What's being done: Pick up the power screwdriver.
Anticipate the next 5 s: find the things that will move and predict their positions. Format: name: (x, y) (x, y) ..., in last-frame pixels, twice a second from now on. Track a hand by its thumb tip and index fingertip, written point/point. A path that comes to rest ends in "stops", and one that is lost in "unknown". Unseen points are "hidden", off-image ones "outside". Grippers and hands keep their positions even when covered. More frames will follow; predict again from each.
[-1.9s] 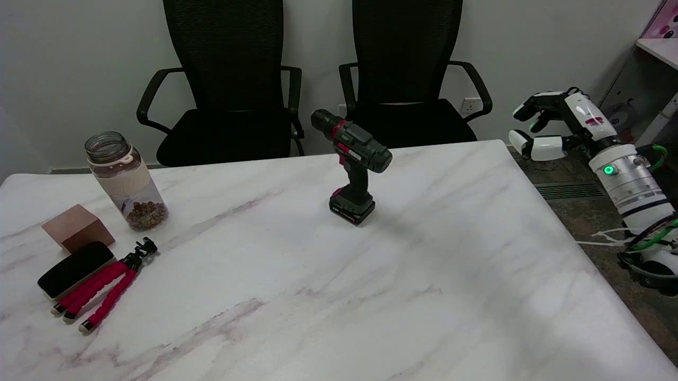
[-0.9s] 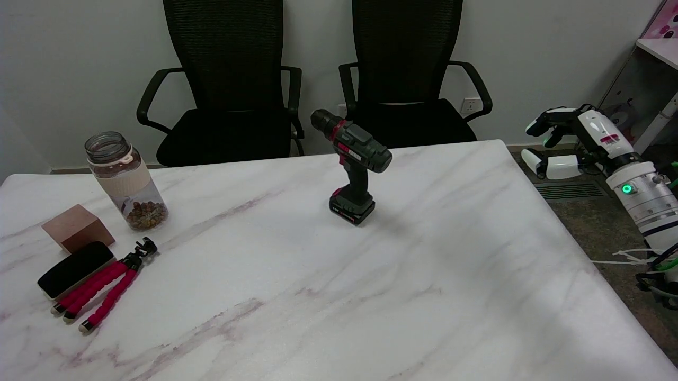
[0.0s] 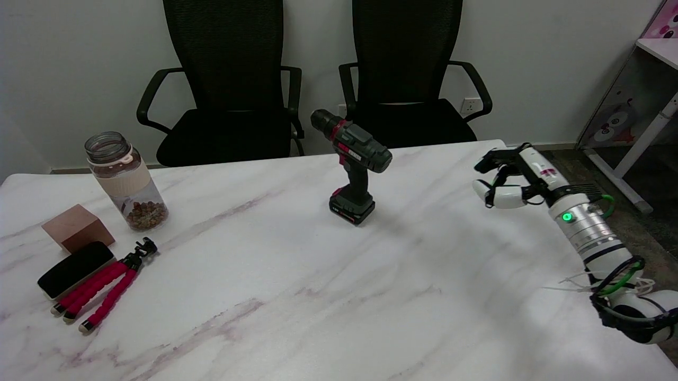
white five-fingered robot hand: (476, 183)/(477, 168) (435, 189)/(436, 175) (404, 189)/(406, 176) (388, 187)/(390, 174) (377, 188)/(381, 173) (372, 190)/(372, 162) (367, 190)/(366, 159) (363, 188)/(362, 158) (359, 187)/(357, 158) (352, 184)/(352, 156) (344, 181)/(347, 154)

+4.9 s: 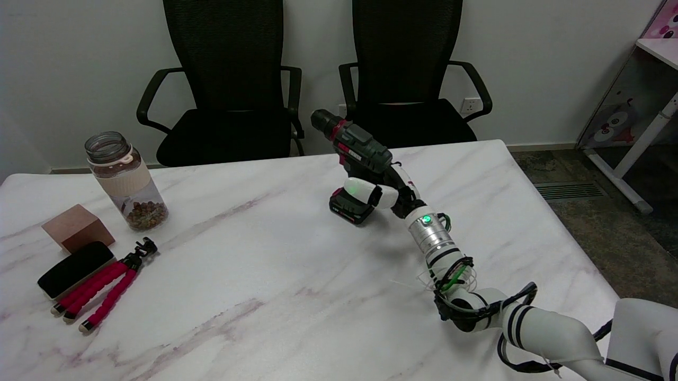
black and red power screwdriver: (353, 166) (353, 166) (353, 166) (353, 166) (353, 166) (352, 167) (350, 168) (349, 170) (349, 171) (350, 161) (352, 143)
white five-fingered robot hand: (345, 181)/(347, 155) (338, 180)/(343, 153) (334, 171)/(341, 149) (332, 167)/(341, 146) (332, 167)/(341, 146) (331, 166)/(340, 147) (328, 164)/(337, 151) (328, 162)/(335, 153) (325, 162)/(333, 155) (324, 150)/(333, 143) (324, 133)/(333, 126)

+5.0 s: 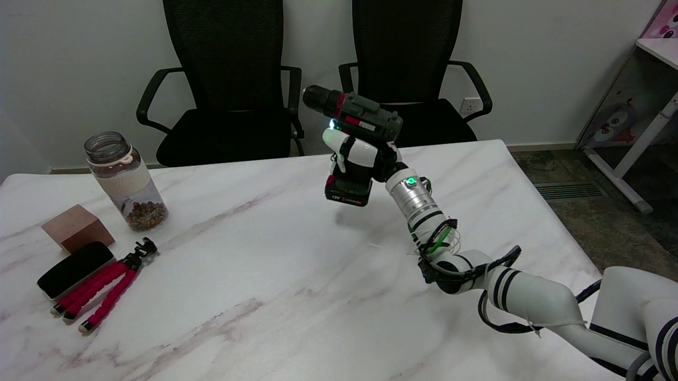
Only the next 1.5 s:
black and red power screwdriver: (352, 143) (364, 123) (376, 103) (386, 87)
white five-fingered robot hand: (324, 133)/(333, 126) (335, 114)/(344, 106) (345, 95)/(355, 87) (354, 79)/(364, 71)

